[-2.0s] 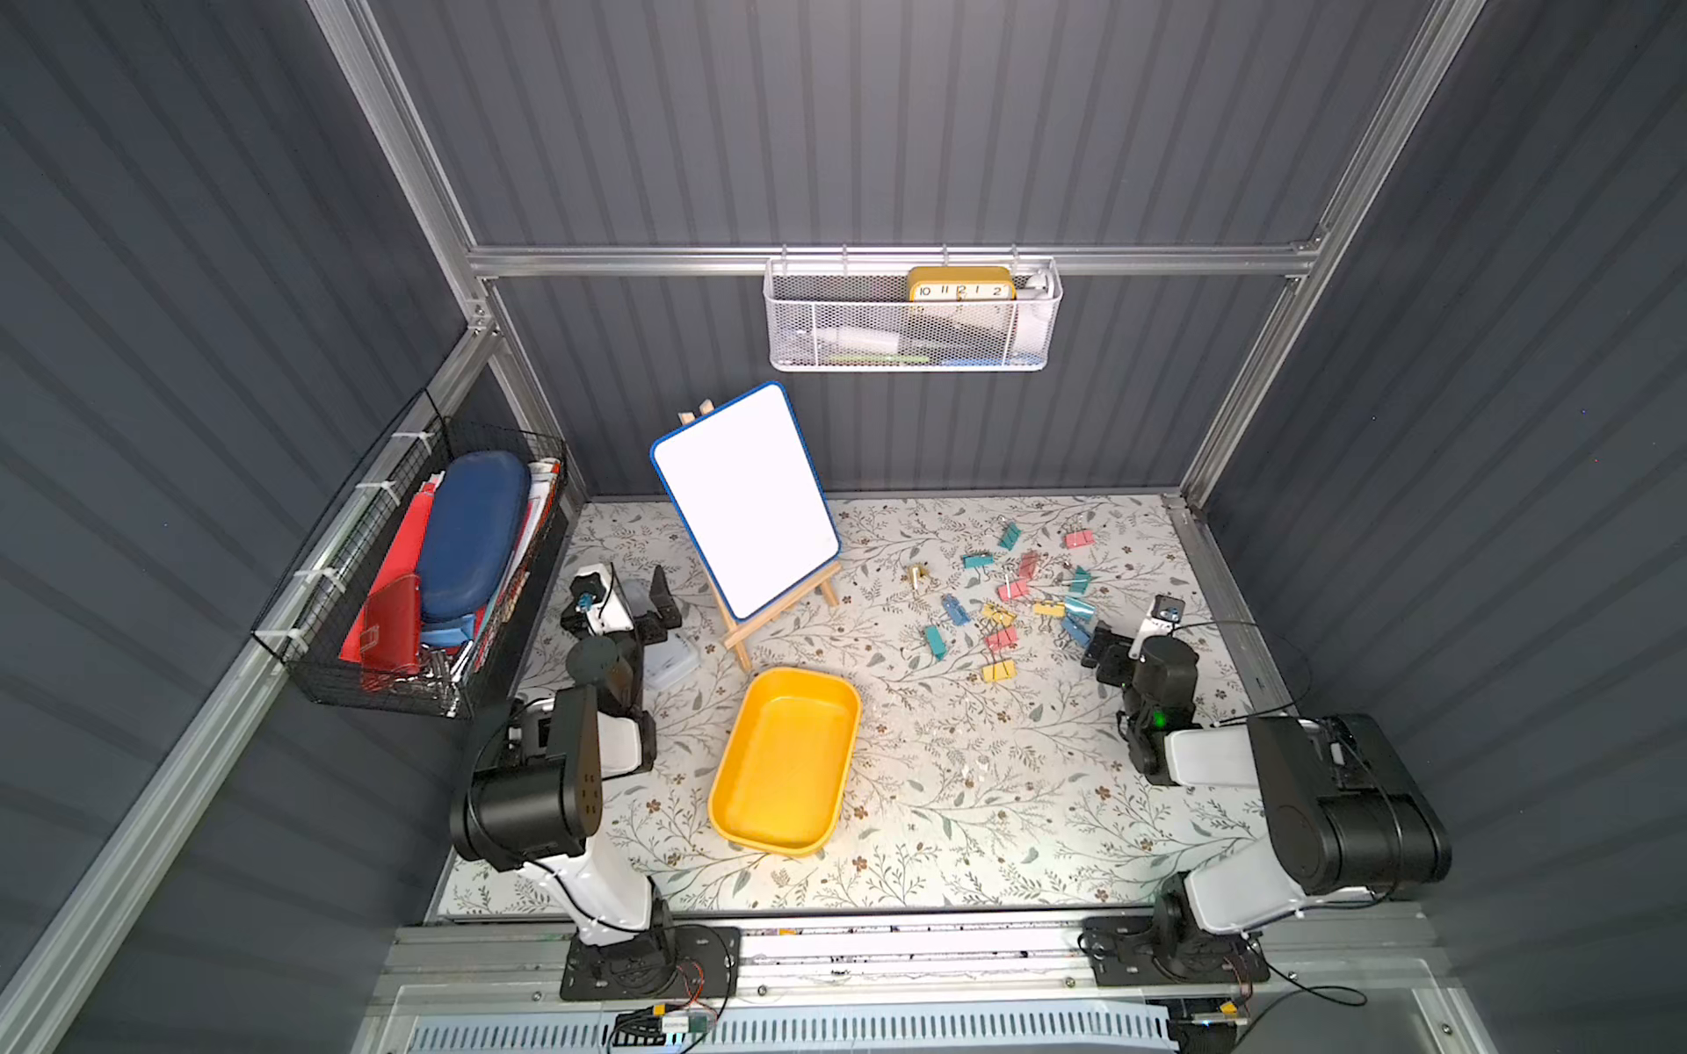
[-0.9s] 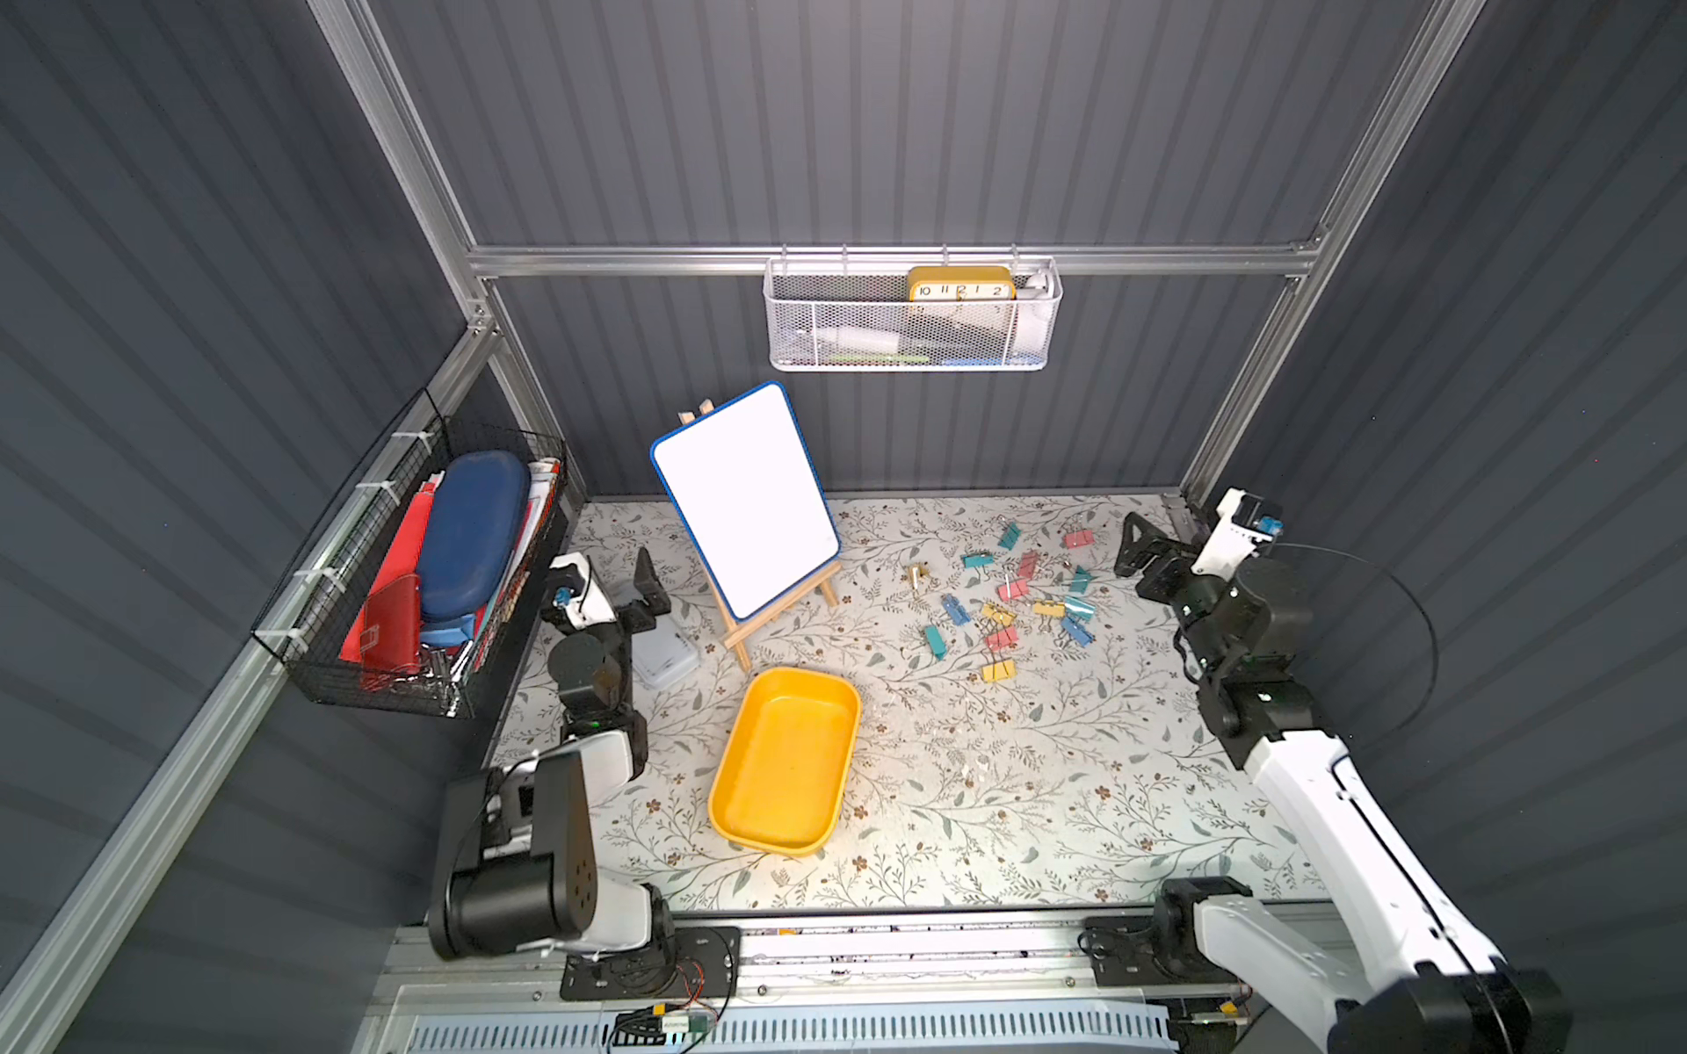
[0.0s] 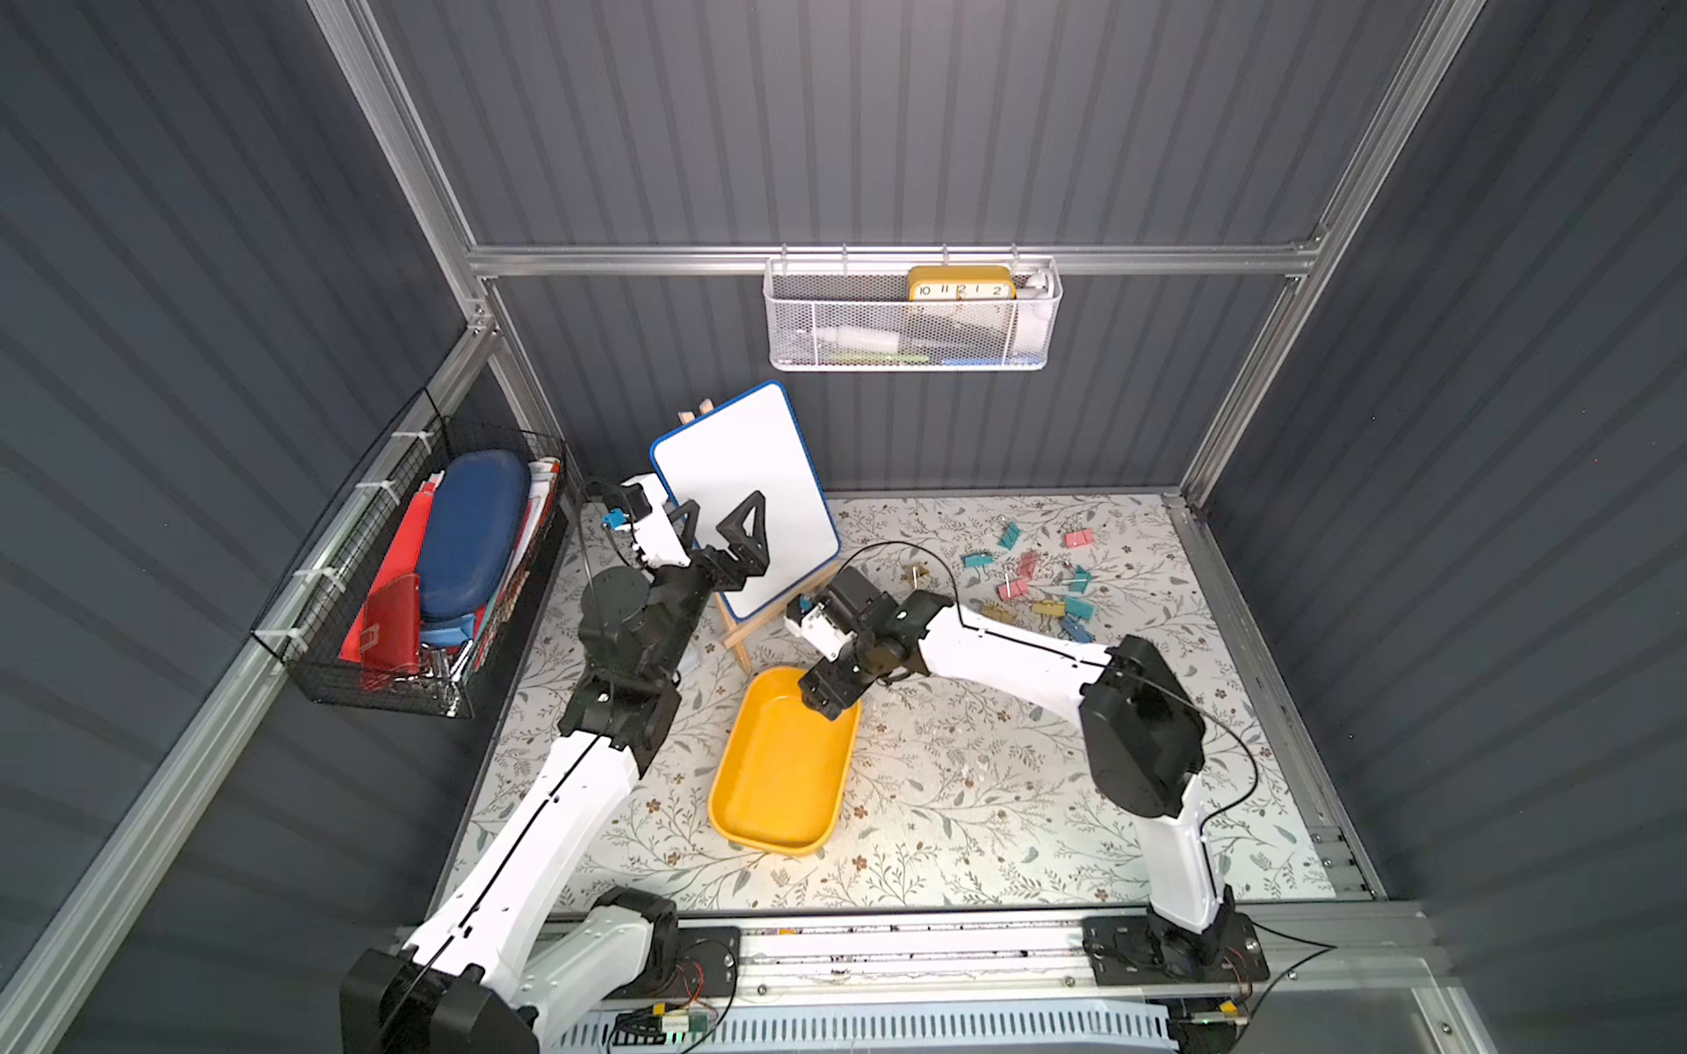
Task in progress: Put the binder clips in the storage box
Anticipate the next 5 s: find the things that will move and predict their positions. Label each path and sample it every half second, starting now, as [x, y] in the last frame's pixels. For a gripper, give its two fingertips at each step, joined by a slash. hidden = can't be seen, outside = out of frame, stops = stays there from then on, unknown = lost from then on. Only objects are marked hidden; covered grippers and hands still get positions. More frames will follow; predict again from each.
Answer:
yellow storage box: [785, 759] [764, 748] [888, 748] [916, 760] [943, 772] stops
teal binder clip: hidden hidden [933, 640] hidden hidden hidden hidden [925, 756] [893, 769] stops
left gripper: [693, 501]/[762, 490] [714, 501]/[780, 495] [799, 506]/[825, 493] [801, 510]/[824, 499] [804, 513]/[823, 505] [808, 510]/[829, 503] [816, 502]/[842, 496] [825, 505]/[854, 502] [831, 510]/[860, 507] [870, 513]/[896, 504] [932, 558]/[946, 529]
right gripper: [804, 685]/[828, 714] [825, 698]/[846, 722] [965, 743]/[981, 772] [934, 701]/[958, 718] [902, 659]/[935, 664] [911, 673]/[939, 675] [938, 703]/[952, 711] [935, 753]/[941, 764] [905, 756]/[914, 775] [935, 721]/[957, 763] [1006, 678]/[1022, 719]

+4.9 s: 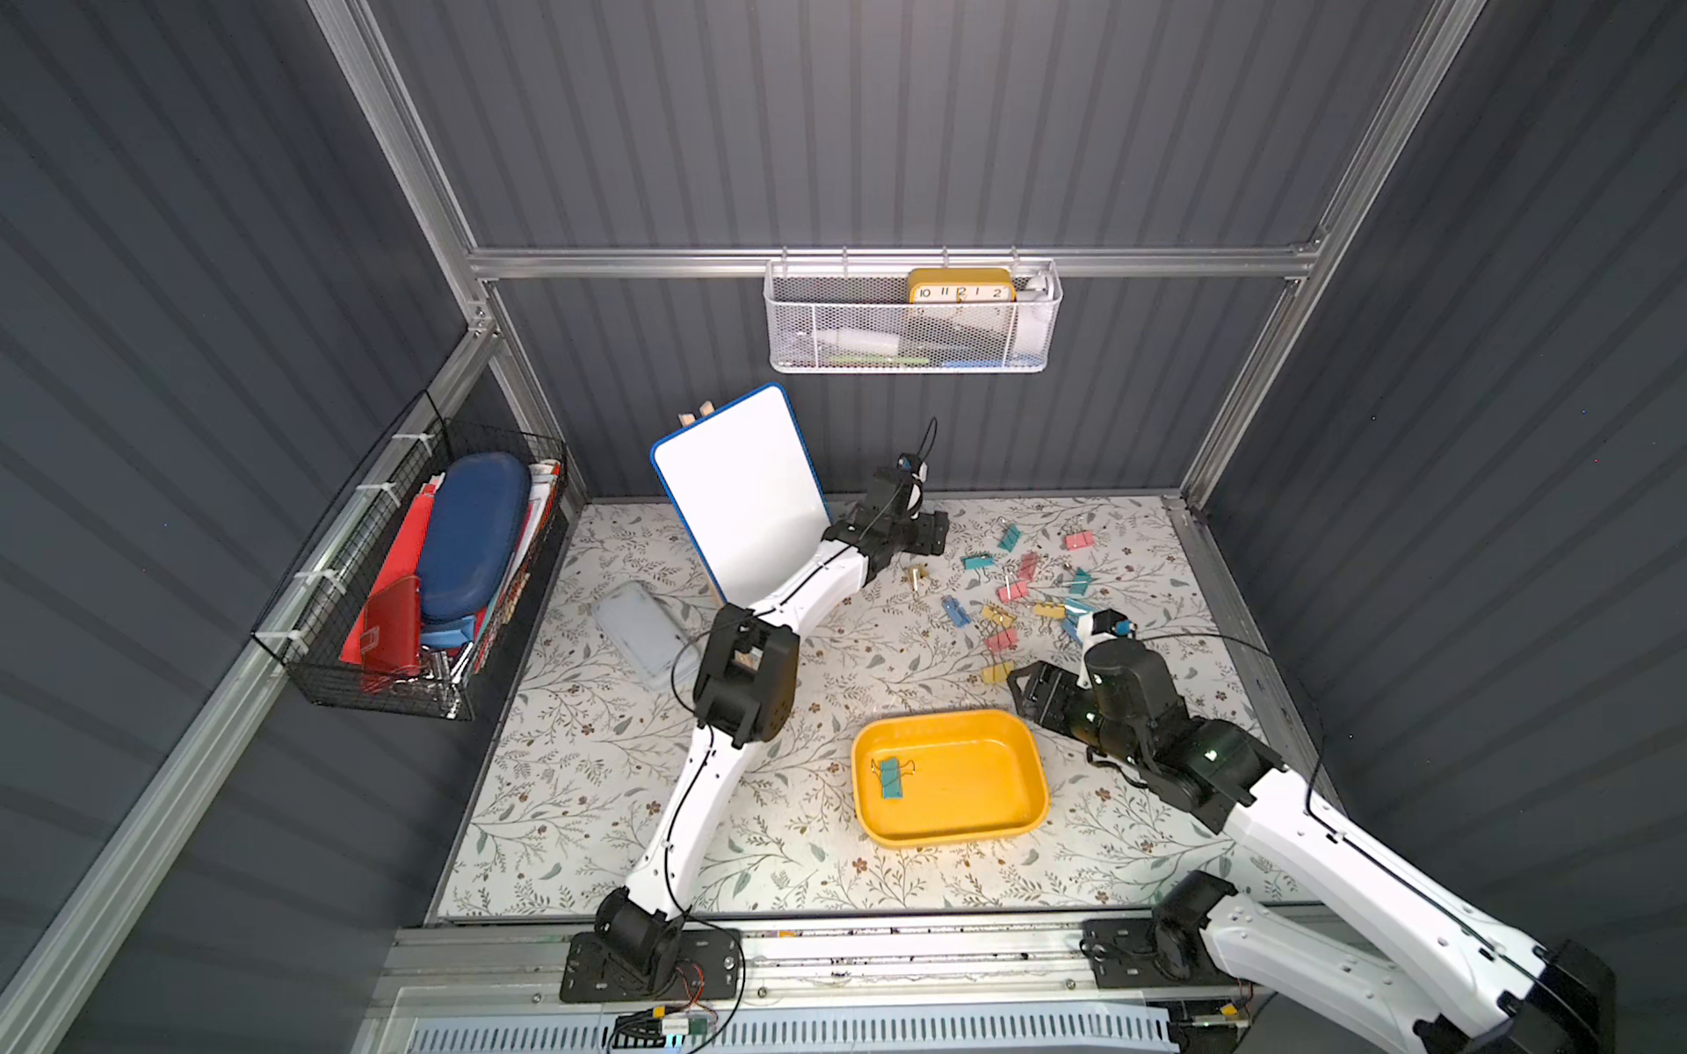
yellow binder clip: [917, 574] hidden hidden hidden [915, 588] [938, 557] [968, 518] [993, 486] [1005, 508] [934, 712] [894, 797]
left gripper: [936, 551]/[949, 519] [917, 585]/[933, 569] [913, 585]/[929, 576] [914, 585]/[928, 577] [913, 583]/[926, 577] [931, 548]/[943, 550] [956, 506]/[965, 515] [975, 472]/[983, 487] [991, 479]/[988, 513] [864, 466]/[925, 473] [878, 496]/[917, 487]
right gripper: [1007, 675]/[1023, 717] [1004, 690]/[1020, 727] [1000, 693]/[1016, 727] [997, 689]/[1013, 725] [996, 686]/[1012, 723] [1000, 627]/[1007, 660] [1004, 554]/[999, 582] [1005, 494]/[995, 510] [1018, 516]/[1012, 526] [943, 713]/[946, 724] [907, 780]/[912, 790]

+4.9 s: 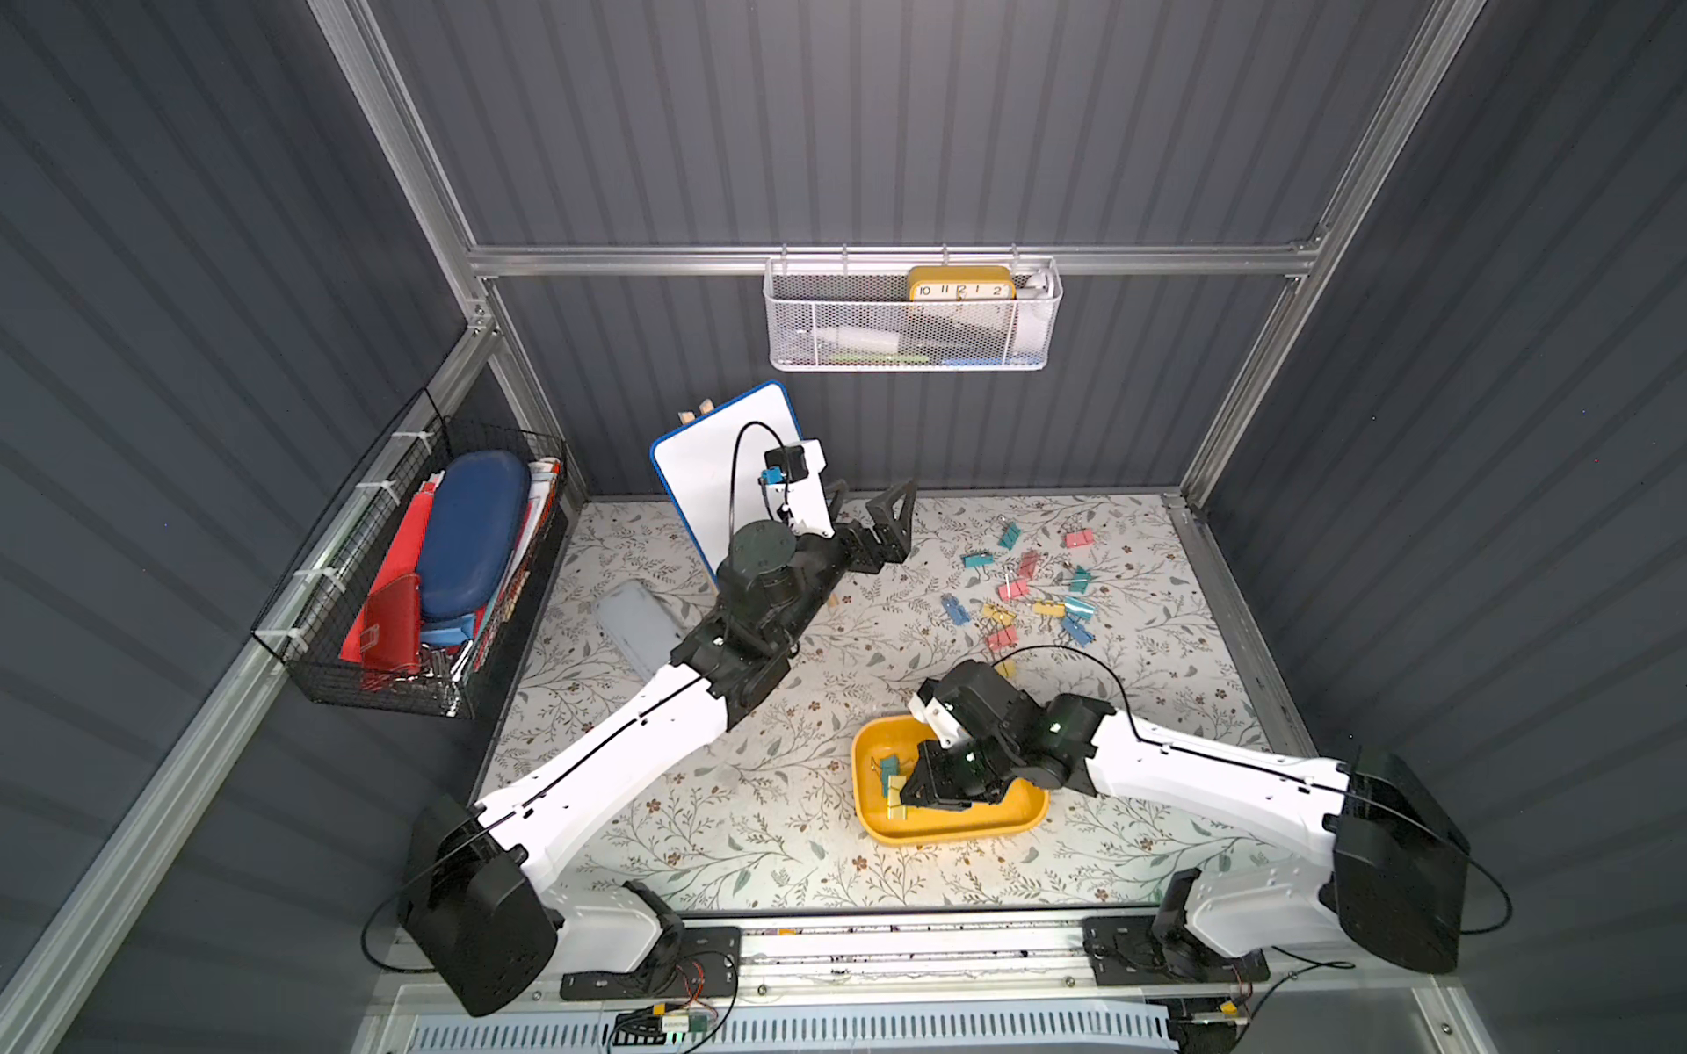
yellow binder clip: [996, 672] [996, 672] [996, 672] [996, 672] [996, 672] [1004, 667] [961, 729] [917, 771] stops
left gripper: [878, 493]/[917, 485] [880, 509]/[915, 498] [882, 525]/[913, 511] [894, 535]/[924, 523] [913, 540]/[945, 531] [917, 543]/[948, 535] [902, 535]/[934, 527] [894, 530]/[925, 520] stops
right gripper: [902, 790]/[904, 801] [928, 736]/[945, 748] [954, 681]/[985, 696] [968, 645]/[1008, 661] [980, 650]/[1007, 662] [1005, 655]/[1016, 667] [970, 716]/[975, 728] [927, 756]/[935, 770] [930, 723]/[945, 751] [961, 630]/[976, 663] [944, 628]/[967, 645]

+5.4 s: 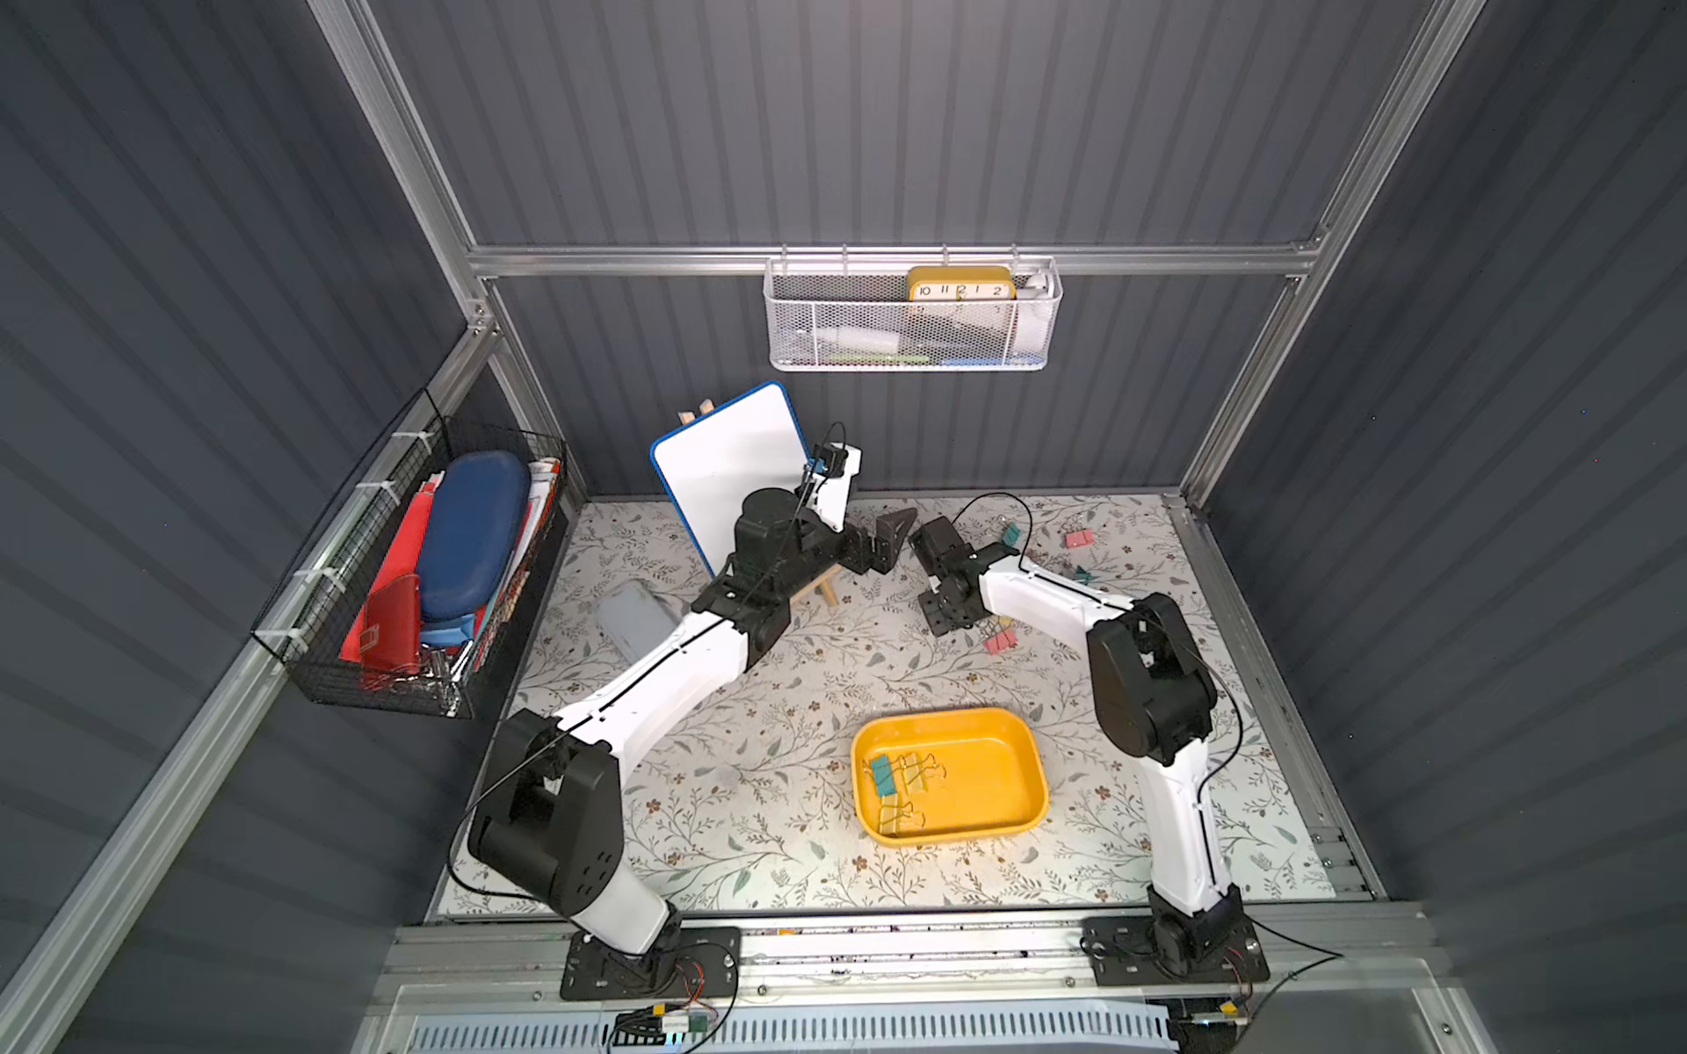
blue binder clip: hidden [970, 638] [976, 664] [963, 733] [932, 804] stops
right gripper: [931, 627]/[959, 630] [944, 633]/[971, 632] [971, 659]/[986, 664] [972, 722]/[977, 734] [937, 787]/[944, 798] [942, 778]/[955, 801] [962, 656]/[971, 691] [963, 619]/[990, 635] [973, 622]/[1003, 631] [986, 630]/[1015, 635] [996, 653]/[1011, 667]

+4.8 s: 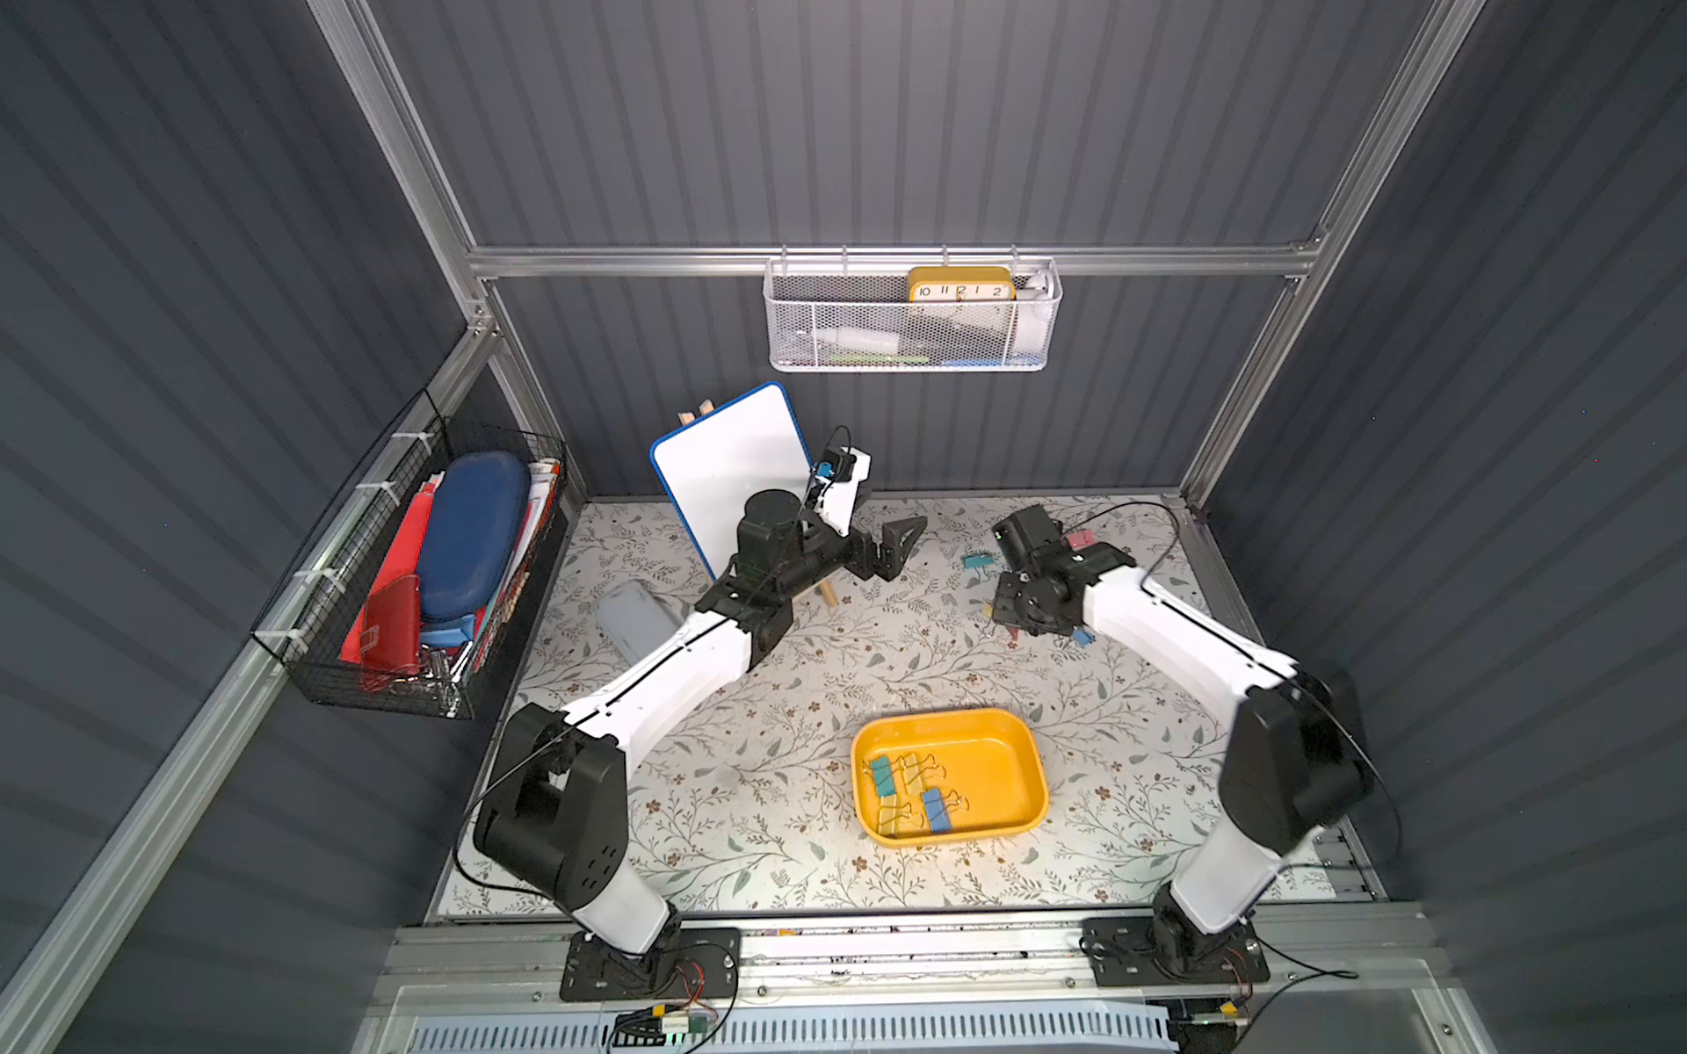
pink binder clip: [1015, 630] [973, 703] [935, 752] stops
yellow binder clip: hidden [996, 614] [996, 614] [996, 614] [996, 614] [996, 614] [994, 614] hidden [988, 685] hidden [962, 804]
left gripper: [896, 524]/[928, 516] [897, 525]/[928, 517] [898, 527]/[930, 521] [899, 527]/[931, 522] [899, 527]/[931, 522] [899, 527]/[931, 522] [899, 527]/[931, 522] [899, 527]/[931, 521] [899, 530]/[931, 522] [912, 533]/[943, 528] [965, 495]/[994, 495]
right gripper: [1002, 622]/[1025, 630] [981, 693]/[989, 711] [943, 744]/[951, 760] [955, 737]/[963, 769] [985, 629]/[1007, 649] [991, 599]/[1022, 647] [994, 599]/[1011, 642] [999, 632]/[1011, 658] [993, 713]/[1000, 722] [987, 768]/[1001, 776] [1083, 643]/[1091, 675]

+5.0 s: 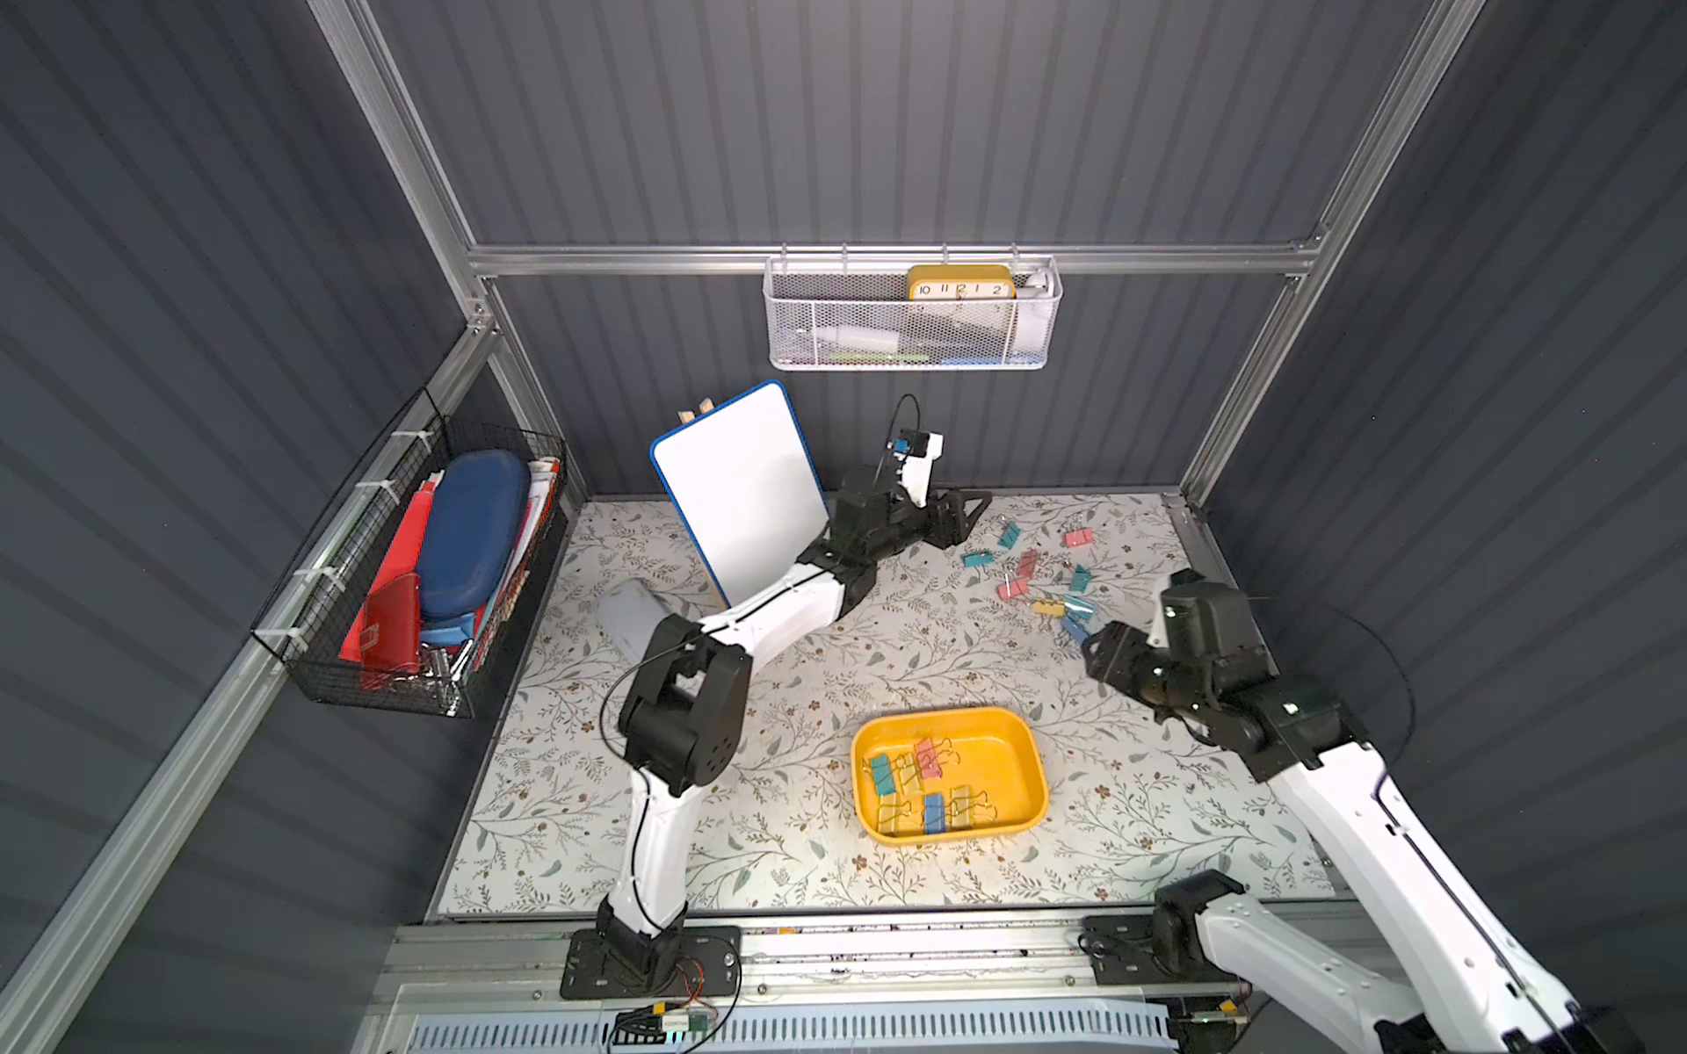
teal binder clip: [975, 559] hidden hidden hidden hidden hidden hidden hidden hidden hidden [954, 756]
left gripper: [965, 495]/[994, 495] [991, 561]/[1004, 535] [983, 577]/[1002, 551] [974, 596]/[995, 572] [978, 584]/[996, 562] [994, 621]/[1009, 605] [1022, 757]/[1041, 747] [1020, 820]/[1044, 812] [995, 802]/[1014, 789] [982, 792]/[1007, 776] [893, 519]/[919, 503]

